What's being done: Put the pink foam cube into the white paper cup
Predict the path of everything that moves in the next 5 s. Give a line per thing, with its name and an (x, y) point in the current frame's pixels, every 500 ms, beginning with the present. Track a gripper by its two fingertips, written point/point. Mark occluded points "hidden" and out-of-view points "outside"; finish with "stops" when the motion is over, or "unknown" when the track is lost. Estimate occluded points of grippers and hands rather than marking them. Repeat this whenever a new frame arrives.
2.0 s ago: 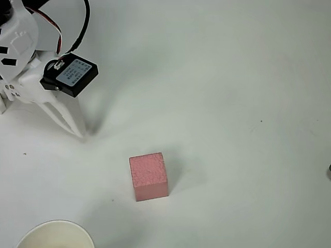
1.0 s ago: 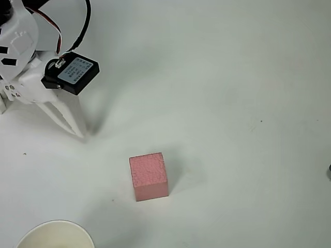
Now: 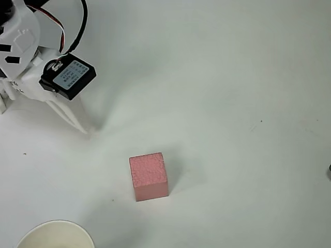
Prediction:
pink foam cube: (149, 177) (149, 177) (149, 177) (149, 177) (149, 177) (149, 177) (149, 177) (151, 177) (154, 177) (159, 176) (161, 170)
gripper: (77, 138)/(77, 138) (77, 138)/(77, 138) (81, 138)/(96, 119) (85, 130)/(104, 104) (124, 147)/(133, 113) (150, 151)/(148, 116) (178, 162)/(168, 127) (184, 168)/(171, 133) (178, 178)/(167, 141) (179, 186)/(170, 158) (180, 187)/(174, 168)

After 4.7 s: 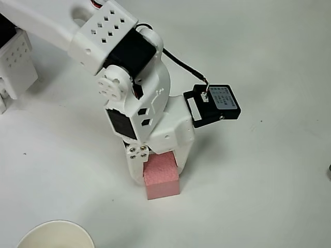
pink foam cube: (161, 175) (161, 166) (144, 165) (103, 193) (63, 231) (54, 245) (61, 246) (68, 247) stops
gripper: (178, 187)/(172, 167) (181, 181)/(176, 162) (171, 181)/(170, 158) (123, 213)/(129, 188) outside/(103, 226) outside/(76, 247) outside/(85, 227) (83, 214)/(106, 174) (82, 79)/(83, 79) (91, 89)/(91, 89) (94, 119)/(94, 119)

